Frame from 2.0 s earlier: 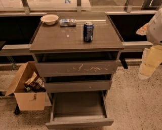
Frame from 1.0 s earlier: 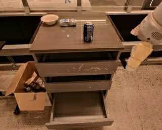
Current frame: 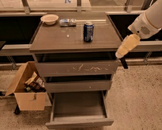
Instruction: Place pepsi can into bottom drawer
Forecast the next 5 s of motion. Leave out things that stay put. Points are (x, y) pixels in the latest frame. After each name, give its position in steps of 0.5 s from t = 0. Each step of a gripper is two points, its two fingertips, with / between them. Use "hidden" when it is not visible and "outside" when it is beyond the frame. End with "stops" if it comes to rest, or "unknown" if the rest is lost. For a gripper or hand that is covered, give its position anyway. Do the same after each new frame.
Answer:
robot gripper with yellow fingers: (118, 56)/(128, 28) (110, 39)/(126, 19) (105, 32)/(122, 15) (102, 30)/(119, 14) (98, 30)/(115, 15) (93, 30)/(109, 16) (88, 31)/(103, 17) (85, 32)/(98, 20) (84, 31)/(92, 22) (84, 30)/(88, 23) (84, 29)/(88, 23)

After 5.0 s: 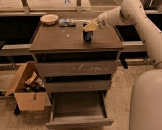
blue pepsi can: (88, 31) (87, 30) (85, 31) (85, 39) (84, 52) (83, 62) (83, 66) (83, 79) (84, 90) (84, 97) (86, 98)
robot gripper with yellow fingers: (84, 29)/(88, 23) (83, 29)/(87, 22) (80, 30)/(85, 23) (81, 39)/(84, 30) (80, 53)/(83, 43) (79, 63)/(82, 53) (79, 67)/(82, 57) (80, 80)/(82, 70) (80, 91)/(83, 82) (81, 99)/(83, 90) (83, 100)/(85, 91)

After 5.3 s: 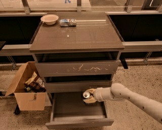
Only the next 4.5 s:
blue pepsi can: (87, 98) (87, 100) (87, 103) (87, 106) (86, 109) stops
robot gripper with yellow fingers: (84, 101)/(86, 91) (84, 103)/(86, 94) (84, 106)/(86, 97) (84, 109)/(86, 101) (84, 112)/(86, 104) (84, 112)/(86, 104) (84, 112)/(86, 104) (85, 112)/(86, 102) (88, 114)/(88, 100) (90, 117)/(90, 98)

